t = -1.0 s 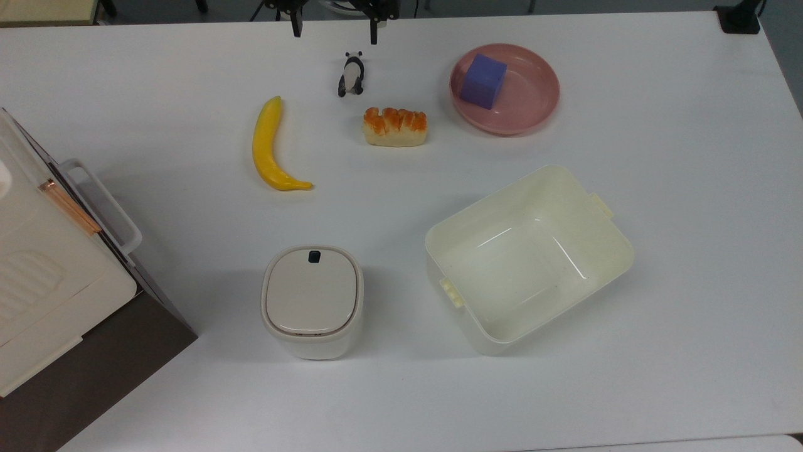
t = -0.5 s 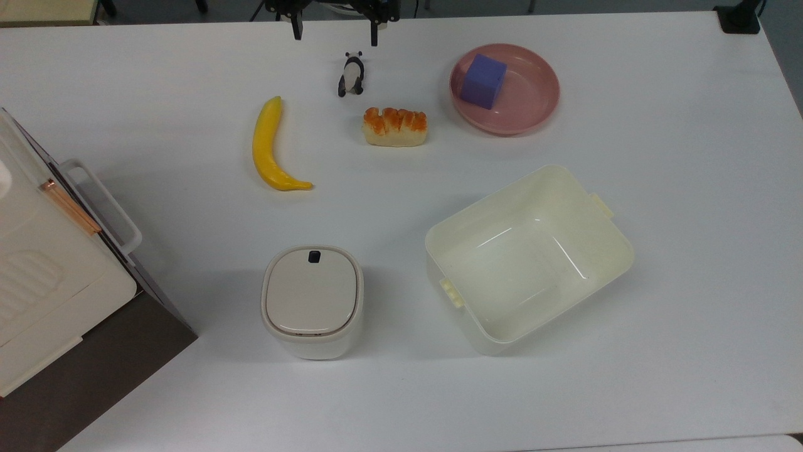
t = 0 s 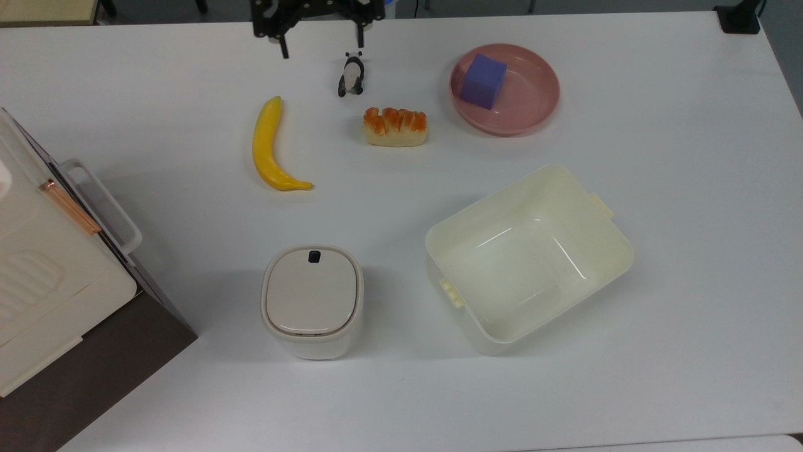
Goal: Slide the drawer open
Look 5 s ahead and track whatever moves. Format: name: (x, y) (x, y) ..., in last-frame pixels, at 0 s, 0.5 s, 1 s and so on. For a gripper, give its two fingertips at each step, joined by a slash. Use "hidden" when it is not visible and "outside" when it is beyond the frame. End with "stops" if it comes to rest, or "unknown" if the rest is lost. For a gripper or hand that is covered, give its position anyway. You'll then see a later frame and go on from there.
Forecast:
brown wooden drawer with white handle: (53, 244) (53, 244) (53, 244) (53, 244) (53, 244) (53, 244) (53, 244) (53, 243) (64, 235) (92, 214) (111, 199)
gripper: (288, 53)/(356, 44) (213, 127)/(279, 111) (156, 188)/(219, 167) (122, 206)/(179, 187) (106, 212)/(157, 196) (97, 214)/(143, 200) (95, 213)/(134, 201) (105, 211)/(123, 205) (110, 209)/(119, 206) (146, 185)/(154, 183) (170, 171)/(178, 168)

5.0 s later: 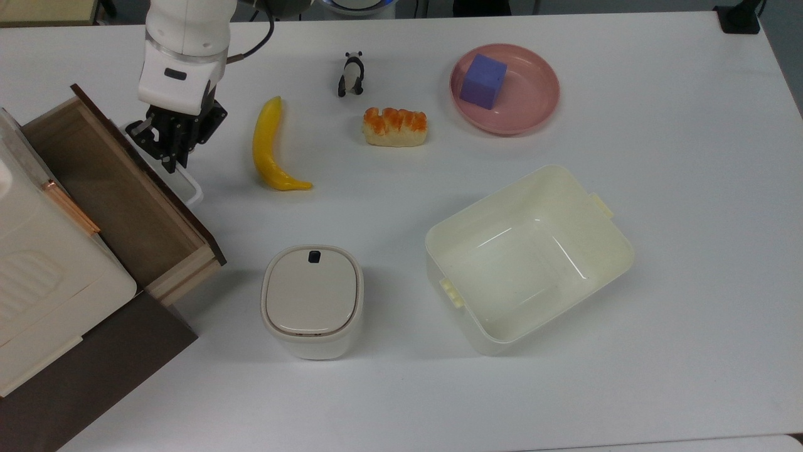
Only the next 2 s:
gripper: (170, 171)/(179, 168) (170, 172)/(217, 158) (249, 124)/(313, 112) (278, 88)/(345, 93) (287, 55)/(356, 58)

